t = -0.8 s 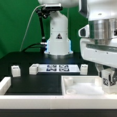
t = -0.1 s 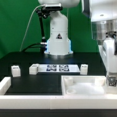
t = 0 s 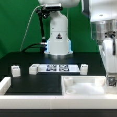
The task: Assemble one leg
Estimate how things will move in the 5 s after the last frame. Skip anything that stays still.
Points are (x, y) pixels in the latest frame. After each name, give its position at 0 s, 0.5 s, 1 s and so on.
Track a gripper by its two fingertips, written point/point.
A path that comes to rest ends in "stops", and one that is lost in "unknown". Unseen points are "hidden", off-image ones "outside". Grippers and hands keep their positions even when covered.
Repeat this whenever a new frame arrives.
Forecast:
gripper: (110, 78)/(111, 81) (109, 77)/(112, 82) (103, 76)/outside (100, 77)/outside (97, 78)/outside (104, 78)/(114, 79) (104, 79)/(114, 80) (106, 78)/(112, 80) (111, 78)/(111, 81) (112, 78)/(109, 81) (112, 76)/(109, 83)

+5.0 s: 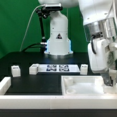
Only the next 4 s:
white table leg with tags: (110, 82) (110, 82) (110, 82) (110, 82) (110, 82) (110, 82) (108, 82) (106, 82) (104, 82)
white square tabletop: (90, 87) (90, 87) (90, 87) (90, 87) (90, 87) (90, 87) (88, 86) (85, 85) (84, 85)
gripper: (112, 76)/(109, 83) (108, 75)/outside (103, 77)/outside (99, 78)/outside (105, 78)/(115, 79) (106, 78)/(114, 80) (109, 78)/(112, 80) (109, 78)/(106, 80) (107, 78)/(104, 80)

